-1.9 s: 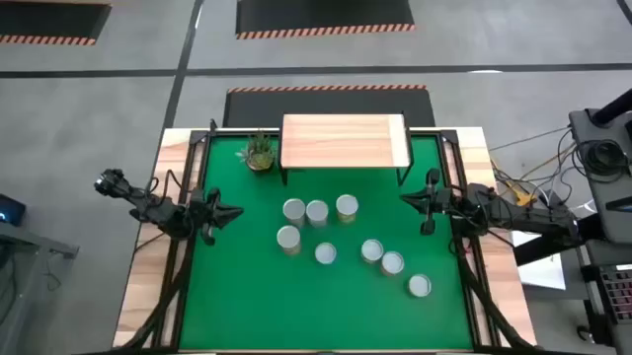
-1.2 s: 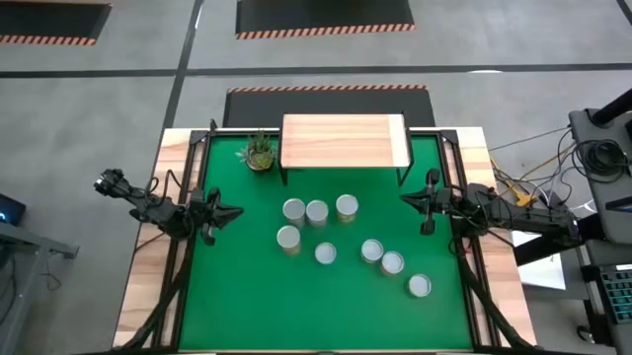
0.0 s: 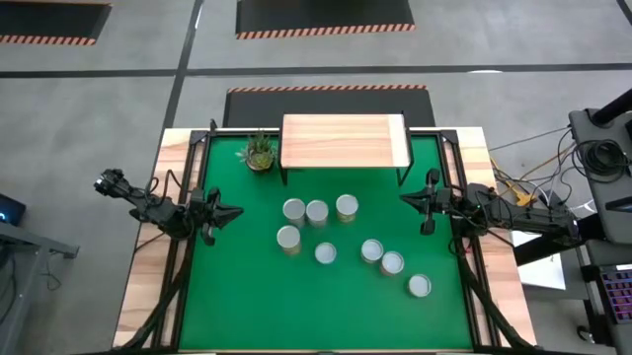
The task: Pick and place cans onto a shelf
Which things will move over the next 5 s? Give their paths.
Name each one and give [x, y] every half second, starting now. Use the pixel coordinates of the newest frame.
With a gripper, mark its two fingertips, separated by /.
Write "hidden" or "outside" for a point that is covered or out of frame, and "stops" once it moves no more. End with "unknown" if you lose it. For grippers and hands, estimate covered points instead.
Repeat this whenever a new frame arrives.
robot's left gripper: [243, 211]/[243, 211] [243, 211]/[243, 211] [243, 211]/[243, 211] [243, 211]/[243, 211] [243, 211]/[243, 211] [243, 211]/[243, 211] [243, 211]/[243, 211] [243, 211]/[243, 211] [242, 209]/[242, 209] [235, 193]/[235, 193] [227, 189]/[227, 189]
robot's right gripper: [397, 200]/[397, 200] [397, 200]/[397, 200] [397, 200]/[397, 200] [397, 200]/[397, 200] [397, 200]/[397, 200] [397, 200]/[397, 200] [397, 200]/[397, 200] [397, 200]/[397, 200] [399, 194]/[399, 194] [400, 191]/[400, 191] [387, 188]/[387, 188]

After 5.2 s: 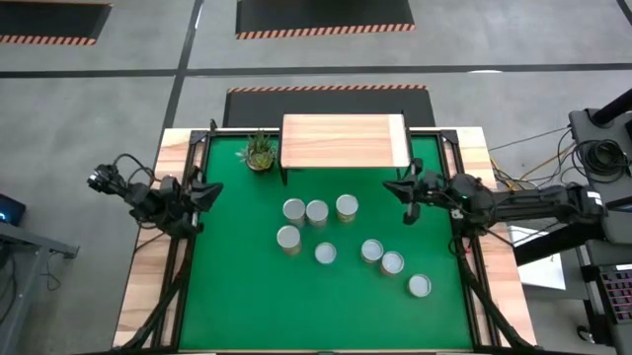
yellow-labeled can: [347, 208] [347, 208] [347, 208] [347, 208] [347, 208] [345, 207] [343, 207] [338, 200] [326, 165] [322, 139] [321, 140]
robot's left gripper: [224, 186]/[224, 186] [222, 176]/[222, 176] [241, 188]/[241, 188] [240, 182]/[240, 182] stops
robot's right gripper: [377, 184]/[377, 184] [359, 192]/[359, 192] [361, 212]/[361, 212] [355, 219]/[358, 213] [350, 221]/[359, 200] [342, 218]/[350, 197] [341, 215]/[347, 200] [337, 211]/[345, 195] [322, 161]/[335, 148] [321, 144]/[334, 131] [319, 142]/[336, 128]

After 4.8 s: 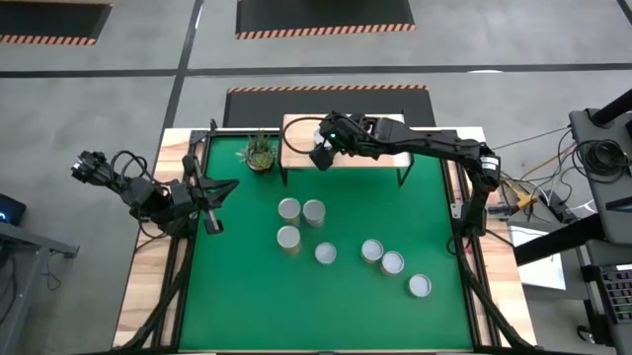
yellow-labeled can: [323, 141] [319, 140] [315, 138] [311, 137] [306, 136] [304, 127] [303, 120] [303, 113] stops
robot's left gripper: [240, 182]/[240, 182] [240, 182]/[240, 182] [240, 182]/[240, 182] [240, 182]/[240, 182] [240, 182]/[240, 182] [240, 182]/[240, 182] [240, 182]/[240, 182] [240, 182]/[240, 182] [241, 183]/[241, 183] [248, 187]/[248, 187] [263, 201]/[263, 201]
robot's right gripper: [319, 146]/[335, 131] [338, 141]/[352, 127] [334, 146]/[336, 144] [329, 144]/[329, 144] [312, 146]/[312, 145] [306, 139]/[306, 138] [306, 133]/[306, 133] [305, 129]/[305, 129] [305, 147]/[305, 147] [330, 192]/[330, 191] [359, 190]/[359, 190]

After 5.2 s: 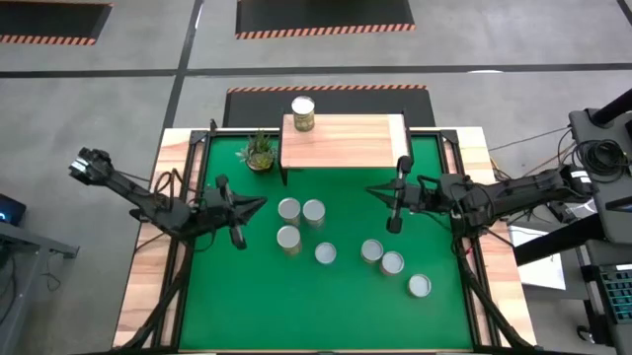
orange-labeled can: [288, 240] [288, 240] [288, 240] [288, 240] [290, 239] [289, 239] [288, 239] [301, 232] [308, 168] [306, 158] [303, 148]
robot's left gripper: [266, 198]/[266, 198] [277, 197]/[277, 197] [280, 246]/[280, 246] [275, 245]/[286, 249] [273, 235]/[297, 243] [275, 233]/[298, 241] [277, 234]/[296, 241] [291, 220]/[308, 233] [296, 153]/[313, 169] [300, 138]/[316, 151] [298, 135]/[315, 148]

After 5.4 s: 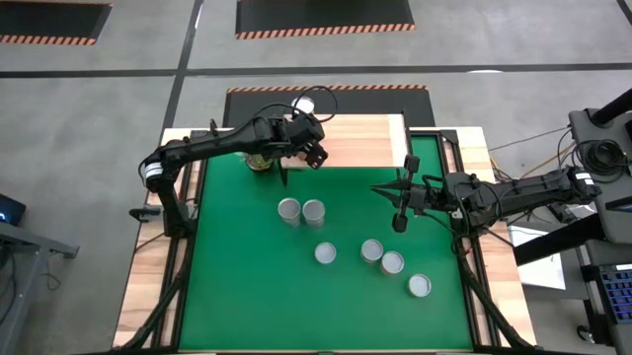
robot's left gripper: [297, 134]/[314, 148] [296, 132]/[314, 149] [296, 121]/[314, 139] [305, 134]/[308, 137] [308, 135]/[308, 136] [303, 129]/[303, 129] [303, 125]/[303, 125] [306, 126]/[306, 126] [321, 202]/[321, 202] [293, 200]/[293, 200] [265, 170]/[265, 170]
robot's right gripper: [370, 187]/[371, 187] [370, 187]/[371, 187] [371, 185]/[371, 185] [371, 184]/[371, 183] [371, 184]/[371, 183] [371, 183]/[371, 182] [371, 183]/[371, 182] [371, 183]/[371, 182] [371, 183]/[371, 183] [367, 188]/[367, 187] [339, 169]/[339, 169]

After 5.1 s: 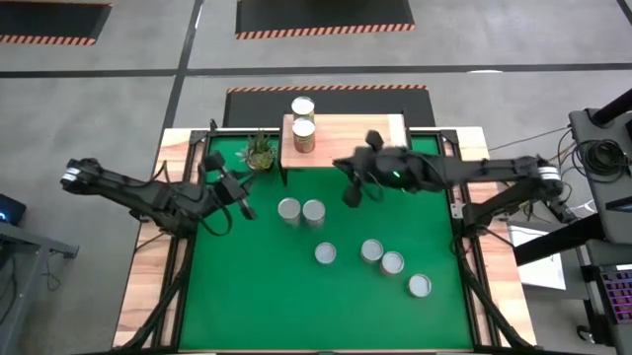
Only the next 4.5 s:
robot's right gripper: [333, 161]/[333, 161] [303, 108]/[303, 107] [300, 103]/[300, 103] [302, 106]/[303, 106] [304, 107]/[304, 107] [300, 105]/[300, 104] [300, 114]/[300, 114] [302, 117]/[302, 117] [300, 112]/[300, 112] [305, 163]/[305, 163]

